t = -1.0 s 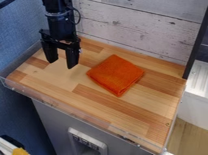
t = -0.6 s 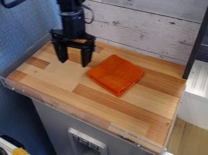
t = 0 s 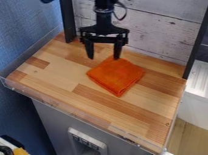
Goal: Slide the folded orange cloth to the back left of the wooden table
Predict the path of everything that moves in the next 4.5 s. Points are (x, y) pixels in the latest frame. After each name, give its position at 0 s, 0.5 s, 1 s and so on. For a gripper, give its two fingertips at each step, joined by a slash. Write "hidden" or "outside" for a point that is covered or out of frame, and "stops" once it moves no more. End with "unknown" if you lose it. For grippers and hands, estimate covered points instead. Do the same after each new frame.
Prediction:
folded orange cloth: (116, 75) (116, 75) (116, 75) (116, 75) (113, 72) (107, 67) (98, 63) (89, 62) (80, 61) (73, 61)
black robot gripper: (91, 59)/(116, 59) (106, 58)/(125, 57) (119, 64)/(124, 64) (120, 76)/(124, 76) (118, 79)/(122, 78) (110, 74)/(114, 73) (98, 70)/(102, 71) (85, 69)/(88, 70) (74, 61)/(80, 62) (63, 39)/(77, 44)

